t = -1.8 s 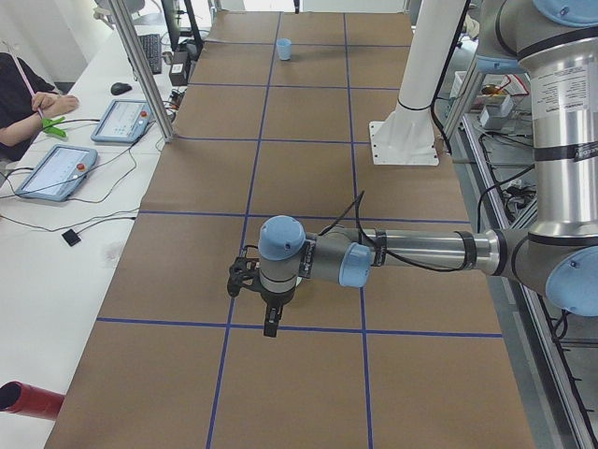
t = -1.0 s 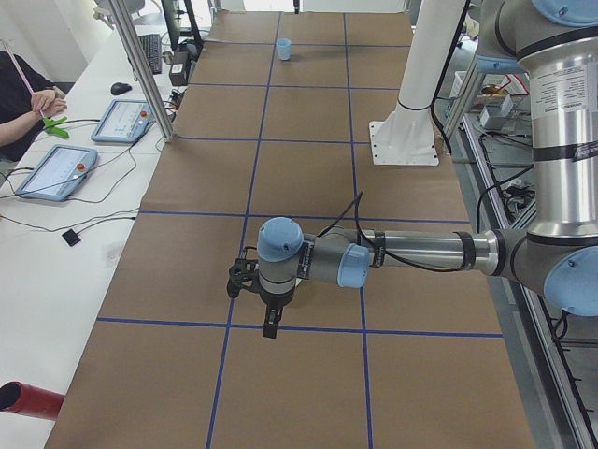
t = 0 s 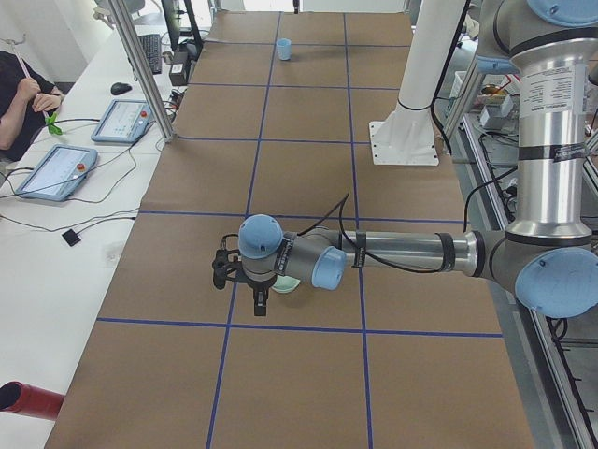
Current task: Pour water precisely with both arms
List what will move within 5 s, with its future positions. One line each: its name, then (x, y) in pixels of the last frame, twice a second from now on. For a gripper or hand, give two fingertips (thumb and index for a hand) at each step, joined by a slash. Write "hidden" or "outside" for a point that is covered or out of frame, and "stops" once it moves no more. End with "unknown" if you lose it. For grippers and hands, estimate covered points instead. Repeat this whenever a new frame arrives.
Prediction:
pale green bowl: (285, 281) (285, 281) (285, 281) (285, 281) hidden hidden (246, 191) (253, 164) (264, 131) (270, 134) (272, 135)
hand on the left: (33, 82)/(39, 87) (33, 82)/(40, 88) (35, 88)/(42, 95) (41, 107)/(47, 116) (44, 115)/(51, 125) (45, 116)/(52, 126) (45, 116)/(52, 126) (44, 116)/(51, 125) (42, 114)/(50, 124) (43, 111)/(50, 116) (42, 109)/(50, 114)
robot's left gripper: (260, 308)/(262, 276) (267, 303)/(266, 273) (279, 298)/(278, 270) (288, 301)/(288, 275) (289, 298)/(289, 281) (283, 280)/(283, 279) (260, 234)/(260, 233) (253, 169)/(252, 168) (273, 140)/(272, 139) (277, 141)/(277, 140) (278, 142)/(277, 141)

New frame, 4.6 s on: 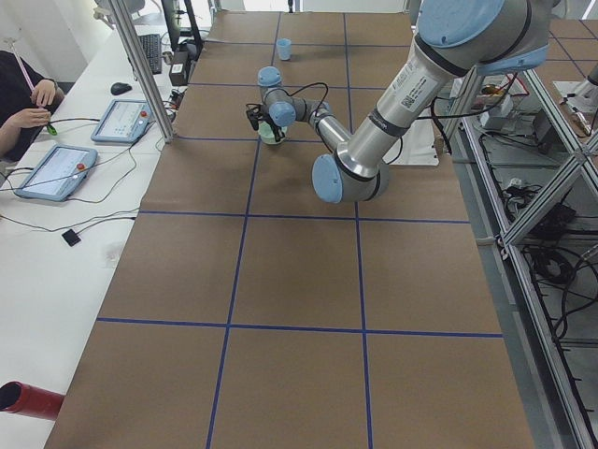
reacher stick with green handle: (31, 88) (30, 85) (29, 82) (28, 76) (26, 63) (24, 51) (29, 47) (30, 45) (26, 45) (23, 45) (21, 45)
hand on the left: (43, 109)/(50, 114) (42, 109)/(49, 114) (40, 108)/(48, 114) (40, 108)/(47, 114) (41, 102)/(49, 106) (41, 96)/(49, 99) (38, 94)/(46, 96) (31, 91)/(40, 93) (26, 89)/(36, 91) (29, 89)/(38, 91) (31, 90)/(41, 91)
hand on the right: (36, 92)/(34, 102) (33, 88)/(32, 98) (30, 85)/(30, 95) (27, 79)/(26, 86) (24, 64)/(19, 63) (21, 49)/(13, 40) (24, 44)/(15, 32) (24, 43)/(20, 33) (21, 44)/(22, 36) (19, 44)/(15, 34) (16, 44)/(9, 32)
robot's left gripper: (278, 142)/(278, 141) (278, 143)/(276, 139) (275, 142)/(268, 127) (271, 138)/(264, 122) (268, 136)/(261, 120) (268, 138)/(261, 121) stops
robot's right gripper: (293, 14)/(293, 6) (291, 13)/(291, 6) (283, 9)/(284, 1) (287, 13)/(291, 4) (298, 25)/(302, 16) (300, 36)/(304, 27) (300, 45)/(302, 35) (297, 48)/(299, 38) (294, 51)/(296, 41) (291, 55)/(293, 45) (290, 59)/(290, 48)

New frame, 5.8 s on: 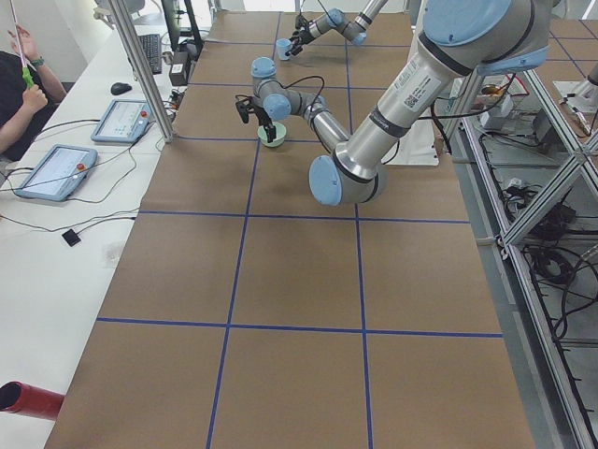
light blue cup: (284, 49) (283, 49) (282, 49) (281, 49) (275, 43) (264, 43) (253, 45) (262, 63) (272, 81) (279, 96) (281, 100)
reacher stick with green handle: (21, 43) (22, 42) (24, 41) (25, 39) (27, 38) (27, 37) (27, 37) (29, 38) (30, 39) (33, 39) (37, 39)
robot's left gripper: (270, 142)/(262, 127) (270, 142)/(262, 127) (270, 142)/(262, 127) (270, 142)/(262, 127) (269, 140)/(261, 124) (262, 135)/(254, 118) (255, 149)/(252, 130) (253, 171)/(253, 151) (253, 177)/(254, 157) (253, 181)/(255, 161) (254, 184)/(255, 164)
robot's right gripper: (287, 55)/(287, 44) (283, 56)/(284, 44) (281, 55)/(282, 44) (279, 55)/(280, 45) (273, 51)/(273, 42) (262, 49)/(259, 42) (252, 58)/(245, 50) (261, 79)/(251, 71) (272, 96)/(261, 87) (285, 108)/(273, 97) (287, 108)/(275, 97)

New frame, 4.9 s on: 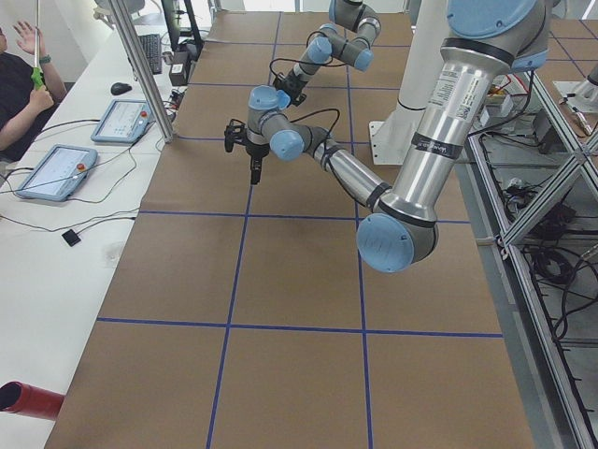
light blue cup: (281, 100) hidden hidden hidden hidden hidden hidden (267, 93) (270, 73) (274, 54) (277, 39)
reacher stick with green handle: (37, 39) (35, 39) (32, 39) (29, 41) (27, 42) (26, 42) (26, 41) (27, 39) (28, 37) stops
robot's right gripper: (287, 107)/(276, 96) (284, 111)/(272, 101) (280, 112)/(269, 101) (278, 113)/(267, 103) (277, 114)/(267, 104) (278, 117)/(267, 106) (274, 121)/(265, 108) (270, 101)/(263, 87) (269, 70)/(267, 59) (271, 46)/(274, 36) (274, 50)/(279, 42)

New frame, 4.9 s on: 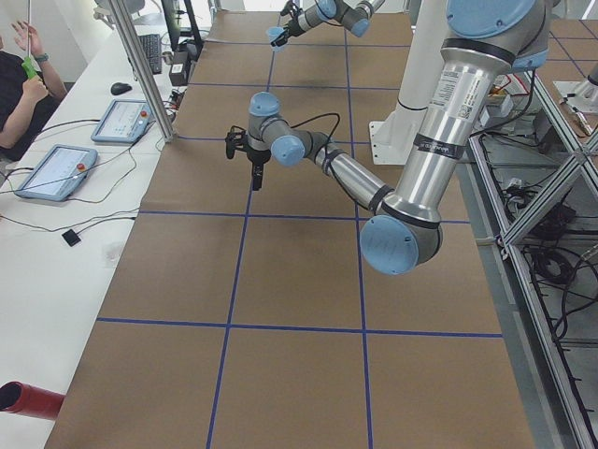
light blue cup: (277, 37) (281, 46) (285, 55) (287, 63) (288, 65) (289, 67) stops
reacher stick with green handle: (29, 34) (33, 36) (34, 38) (29, 39) (27, 39) (25, 39) (23, 39) (18, 41) (21, 40) (26, 39) (28, 43)
hand on the left: (29, 80)/(39, 79) (31, 83)/(42, 82) (34, 87)/(45, 85) (38, 89)/(48, 87) (36, 87)/(47, 86) (34, 86)/(45, 84) (33, 85)/(44, 83) (31, 83)/(42, 81) (32, 84)/(43, 82) (34, 87)/(45, 84) (39, 93)/(50, 90)
robot's left gripper: (256, 189)/(256, 169) (256, 189)/(256, 169) (256, 190)/(257, 170) (256, 190)/(257, 170) (256, 190)/(257, 171) (256, 191)/(257, 171) (256, 191)/(257, 171) (256, 191)/(257, 171) (256, 191)/(256, 171) (256, 184)/(256, 164) (258, 156)/(255, 138)
robot's right gripper: (274, 48)/(279, 39) (279, 56)/(283, 48) (283, 64)/(286, 56) (285, 71)/(288, 62) (286, 72)/(289, 64) (287, 74)/(290, 65) (287, 74)/(290, 65) (287, 73)/(291, 61) (289, 64)/(292, 53) (282, 52)/(284, 39) (267, 38)/(267, 23)

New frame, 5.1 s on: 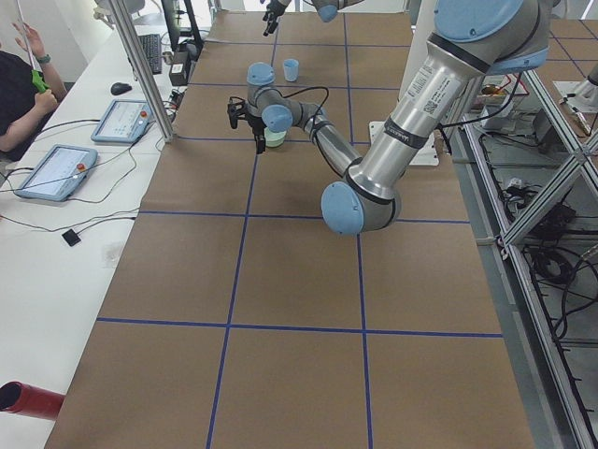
pale green bowl: (272, 135) (272, 135) (272, 135) (269, 131) (265, 125) (265, 128) (274, 163) (287, 203) (289, 227) (286, 235) (284, 237)
hand on the right: (21, 42)/(14, 24) (18, 43)/(10, 25) (16, 44)/(6, 26) (15, 46)/(5, 28) (15, 48)/(6, 30) (14, 49)/(6, 31) (12, 48)/(4, 30) (15, 46)/(7, 28) (16, 44)/(10, 26) (19, 41)/(19, 25) (21, 39)/(27, 25)
robot's left gripper: (259, 153)/(256, 135) (274, 141)/(269, 124) (276, 146)/(273, 130) (276, 148)/(273, 137) (272, 142)/(272, 142) (266, 135)/(266, 135) (275, 175)/(275, 175) (287, 214)/(287, 214) (291, 243)/(291, 242) (285, 244)/(285, 241) (283, 247)/(283, 226)

